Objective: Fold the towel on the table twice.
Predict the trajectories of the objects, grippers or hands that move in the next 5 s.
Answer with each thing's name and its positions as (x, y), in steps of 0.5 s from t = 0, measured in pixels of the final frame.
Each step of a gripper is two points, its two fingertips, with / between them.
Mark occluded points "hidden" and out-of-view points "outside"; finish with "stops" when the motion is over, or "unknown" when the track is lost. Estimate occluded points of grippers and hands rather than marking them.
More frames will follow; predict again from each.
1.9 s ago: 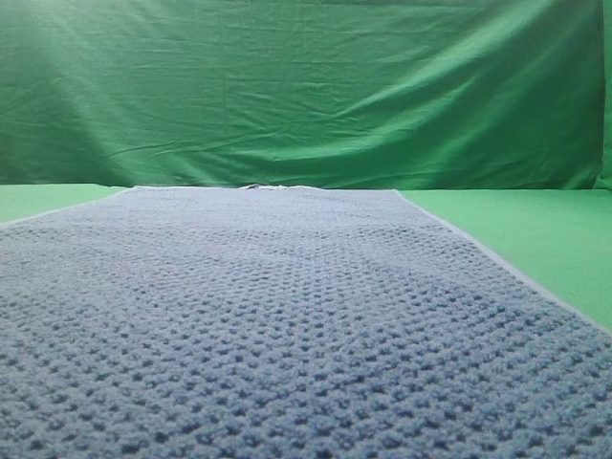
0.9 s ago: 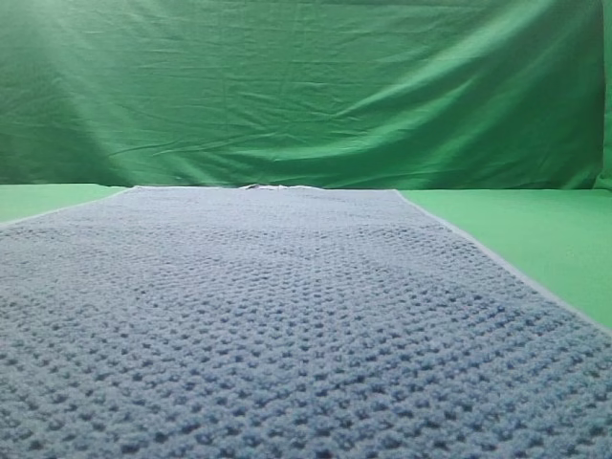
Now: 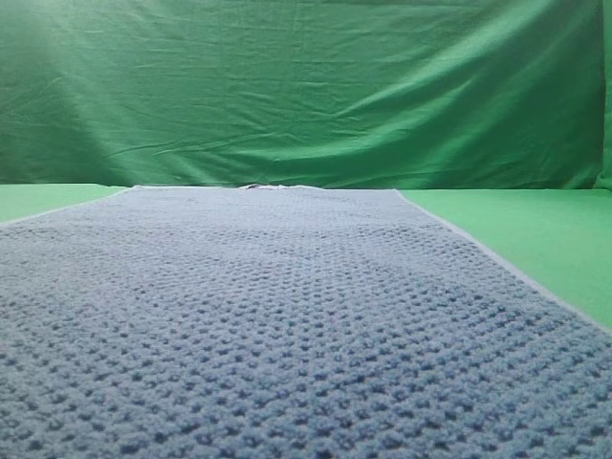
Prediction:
left gripper: outside outside outside outside outside outside outside (25, 165)/(0, 169) (55, 199)/(0, 205) (58, 219)/(0, 224) (56, 216)/(19, 219)
right gripper: outside outside outside outside outside outside (419, 153)/(456, 156) (397, 192)/(465, 194) (388, 218)/(466, 221) (385, 227)/(463, 229) (393, 218)/(444, 219)

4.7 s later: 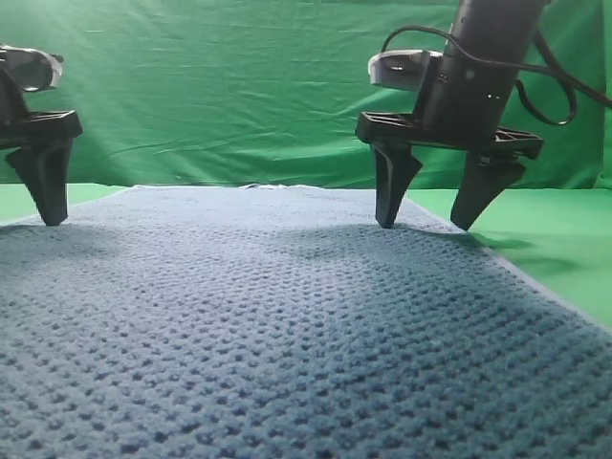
blue knitted towel: (291, 319) (291, 316) (290, 253) (287, 107) (292, 107) (298, 105) (297, 108) (301, 115) (305, 128) (305, 164) (304, 203)
left gripper: (55, 225)/(0, 229) (58, 211)/(29, 214) (59, 203)/(47, 205) outside outside outside outside outside outside outside (32, 108)/(22, 110)
right gripper: (385, 227)/(461, 229) (398, 213)/(434, 213) (405, 205)/(418, 204) outside outside outside outside outside outside outside (537, 109)/(548, 112)

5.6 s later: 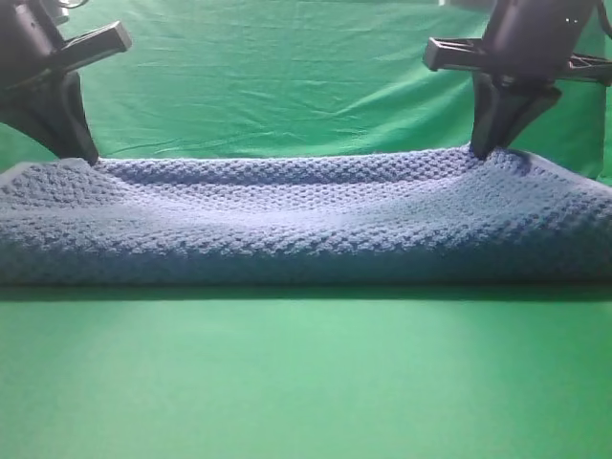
left gripper: (94, 163)/(83, 164) (111, 153)/(55, 164) outside outside outside outside outside outside outside outside outside
right gripper: (478, 158)/(489, 157) (463, 156)/(511, 157) outside outside outside outside outside outside outside outside outside

